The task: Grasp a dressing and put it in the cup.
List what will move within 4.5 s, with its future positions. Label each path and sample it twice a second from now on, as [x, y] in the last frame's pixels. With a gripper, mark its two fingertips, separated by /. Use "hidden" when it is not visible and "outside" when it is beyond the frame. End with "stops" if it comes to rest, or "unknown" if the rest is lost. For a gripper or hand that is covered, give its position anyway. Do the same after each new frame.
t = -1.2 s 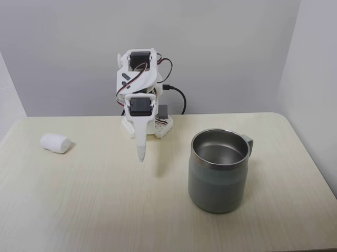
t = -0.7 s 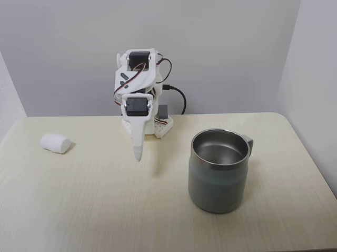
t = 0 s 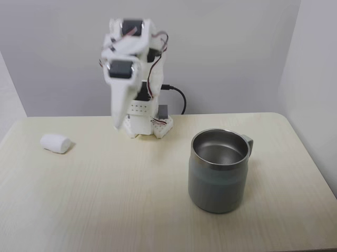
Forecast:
white gauze roll: [55, 143] [55, 143] [55, 143] [55, 143] [55, 143] [47, 135] [38, 124] [24, 108] [77, 92] [176, 91]
white robot gripper: [117, 129]/[118, 125] [62, 97]/[66, 94] [21, 104]/[31, 97] [28, 129]/[43, 114] [42, 145]/[57, 129] [37, 139]/[52, 124] [28, 129]/[43, 115] [14, 111]/[31, 101] [68, 98]/[80, 90] [176, 96]/[172, 89]

